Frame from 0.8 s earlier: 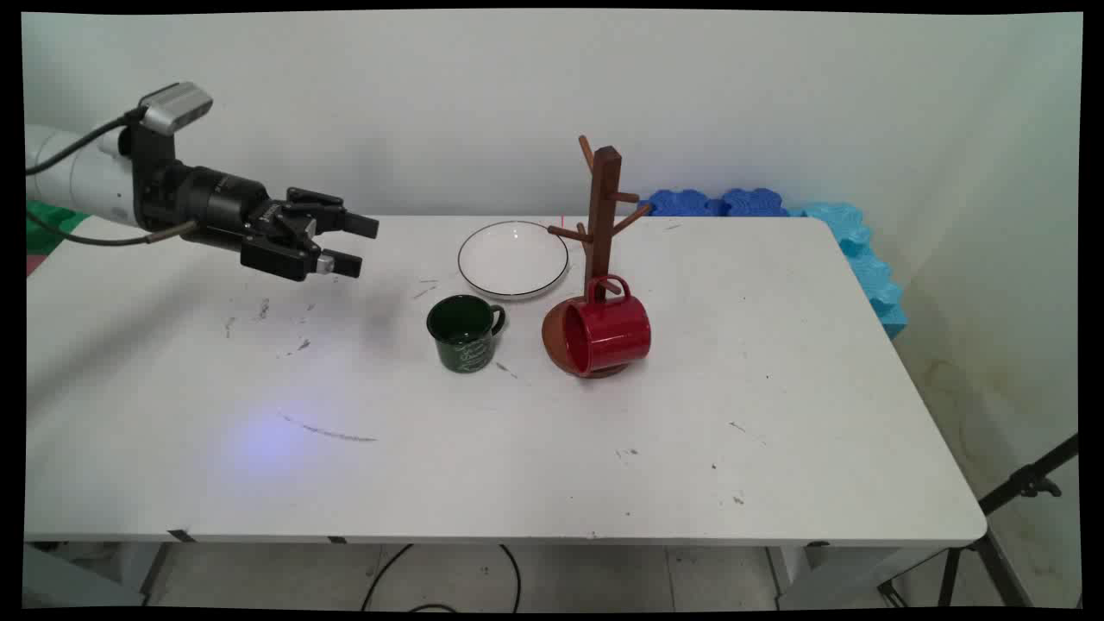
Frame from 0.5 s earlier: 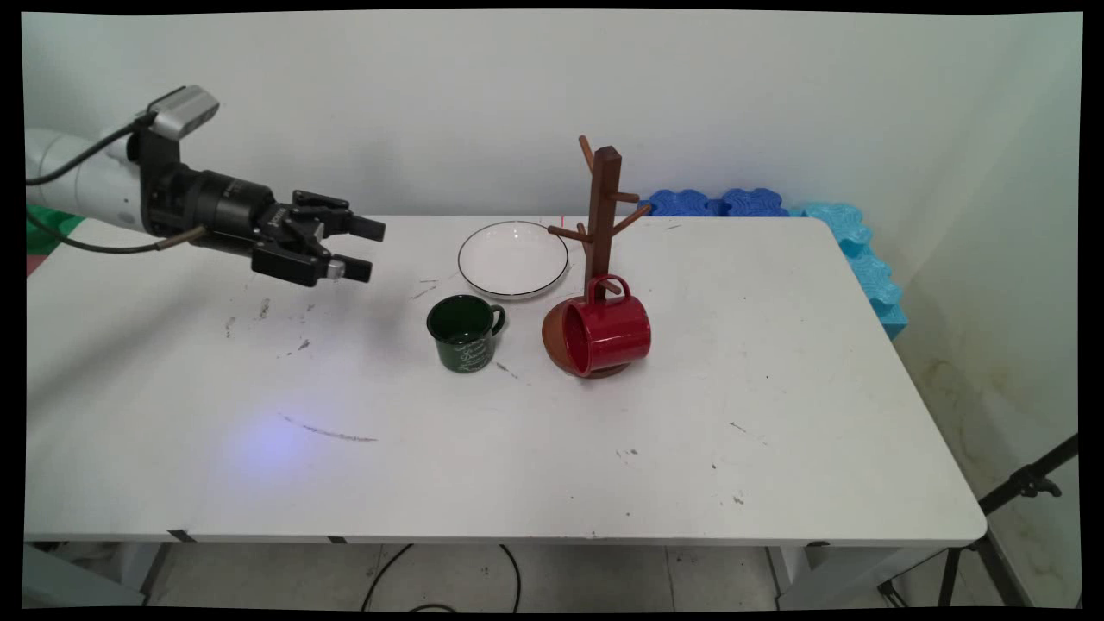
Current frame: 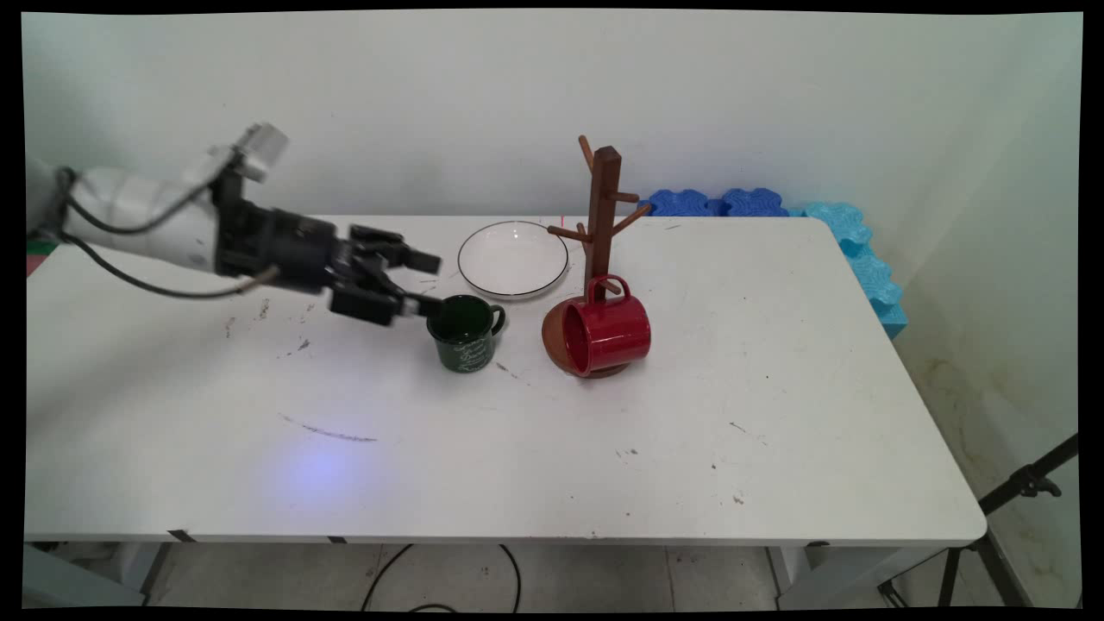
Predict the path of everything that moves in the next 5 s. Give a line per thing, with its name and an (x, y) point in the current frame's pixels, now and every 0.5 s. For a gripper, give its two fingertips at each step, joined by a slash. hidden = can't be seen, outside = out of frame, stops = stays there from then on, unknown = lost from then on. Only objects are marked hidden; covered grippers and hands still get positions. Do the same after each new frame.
black robot gripper: (440, 266)/(440, 309) (485, 296)/(498, 341) (528, 324)/(553, 370) (551, 333)/(583, 376) (574, 342)/(612, 382) (591, 343)/(625, 381) (605, 342)/(638, 378) (620, 344)/(645, 365) (633, 347)/(640, 356) stops

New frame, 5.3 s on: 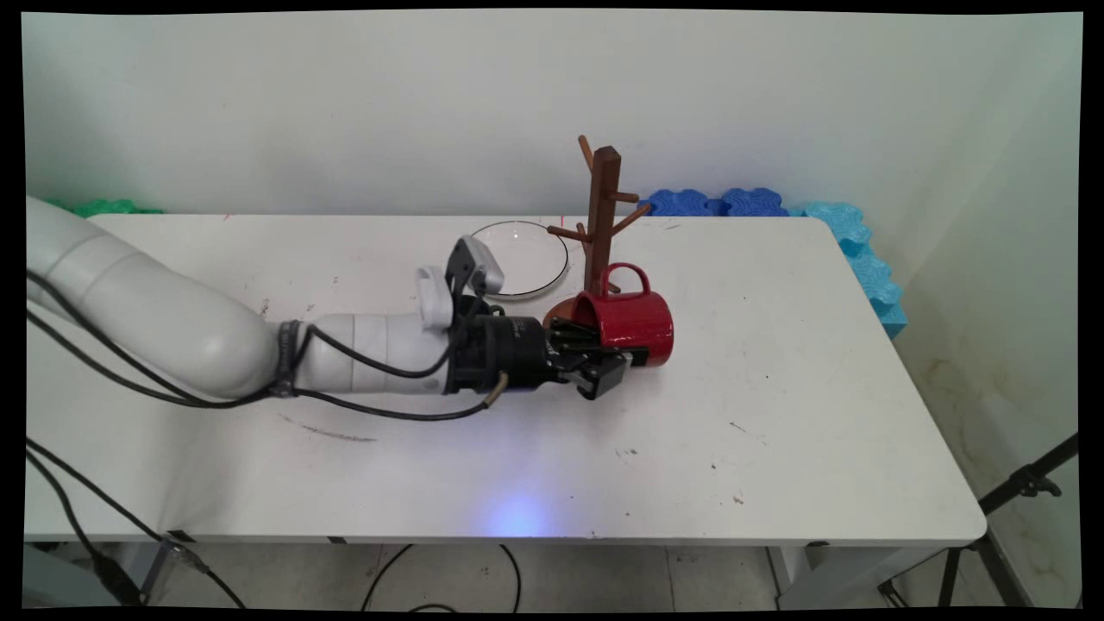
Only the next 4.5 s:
red mug: (624, 324) (612, 321) (594, 304) (573, 286) (532, 281) (484, 301) (470, 329) (465, 360) (470, 379) (474, 388)
black robot gripper: (640, 348)/(649, 357) (625, 347)/(634, 357) (603, 332)/(612, 342) (579, 320)/(585, 330) (529, 319)/(532, 329) (476, 339)/(478, 348) (462, 366)/(463, 375) (456, 394)/(457, 403) (462, 411)/(462, 419) (466, 417)/(466, 426)

